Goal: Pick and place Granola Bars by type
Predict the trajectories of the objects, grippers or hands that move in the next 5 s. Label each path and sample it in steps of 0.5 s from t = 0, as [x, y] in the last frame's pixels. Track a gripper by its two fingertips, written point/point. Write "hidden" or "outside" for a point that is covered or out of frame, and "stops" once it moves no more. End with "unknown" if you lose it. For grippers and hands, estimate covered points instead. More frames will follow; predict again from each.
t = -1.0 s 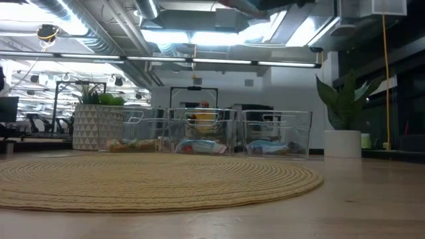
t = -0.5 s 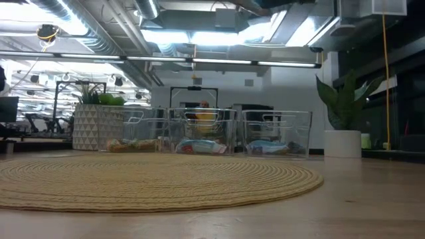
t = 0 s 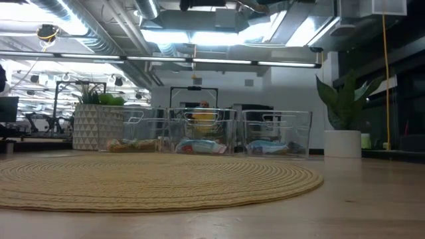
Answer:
blue-wrapped granola bar: [252, 2] [254, 1] [255, 1] [254, 1] [242, 12] [219, 41] [214, 95] [216, 120] [213, 136] [211, 143] [211, 143]
robot's left gripper: [226, 3]/outside [233, 0]/outside outside outside outside [215, 34]/[215, 34] [211, 89]/[211, 89] [213, 113]/[214, 112] [204, 95]/[211, 88] [199, 12]/outside outside
robot's right gripper: outside outside outside outside outside outside outside outside/[324, 3] [326, 6]/[327, 13] outside outside

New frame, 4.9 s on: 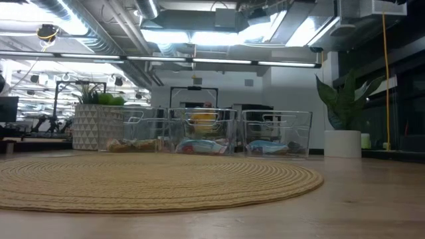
robot's left gripper: outside outside [122, 68]/[120, 62] [118, 74]/[114, 72] stops
robot's right gripper: outside outside outside outside outside outside/[349, 1] [354, 27]/[352, 29] [356, 42]/[350, 46] stops

